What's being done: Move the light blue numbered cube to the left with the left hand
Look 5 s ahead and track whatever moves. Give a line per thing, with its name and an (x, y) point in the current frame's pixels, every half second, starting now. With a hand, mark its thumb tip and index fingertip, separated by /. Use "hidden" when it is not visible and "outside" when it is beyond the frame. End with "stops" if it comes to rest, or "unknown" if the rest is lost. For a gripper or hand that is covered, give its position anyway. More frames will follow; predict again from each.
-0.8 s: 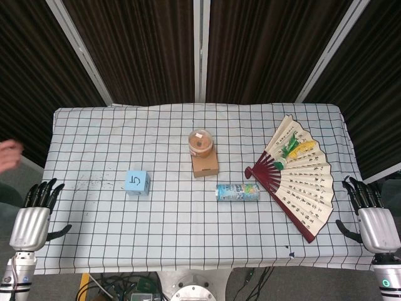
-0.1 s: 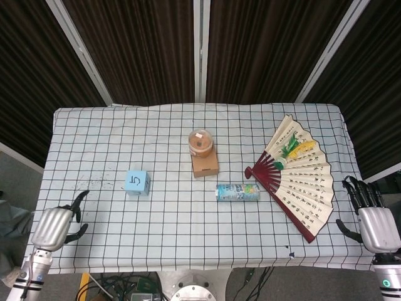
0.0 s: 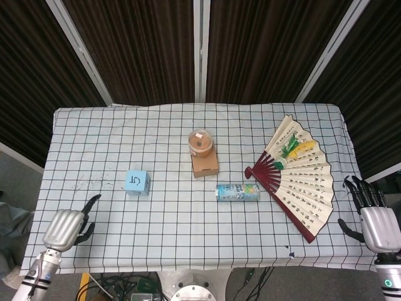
light blue numbered cube: (137, 182) (137, 182) (137, 182) (138, 182) (139, 179) (139, 175) (140, 172) (135, 169) (130, 167) (123, 165) (119, 165)
left robot hand: (94, 223)/(100, 195) (118, 224)/(131, 203) (125, 218)/(138, 198) (128, 213)/(142, 193) (133, 205)/(146, 186) (138, 196)/(150, 181) (142, 189)/(152, 176) (140, 176)/(146, 164) (133, 166)/(138, 153) (120, 161)/(124, 149) (113, 157)/(117, 142)

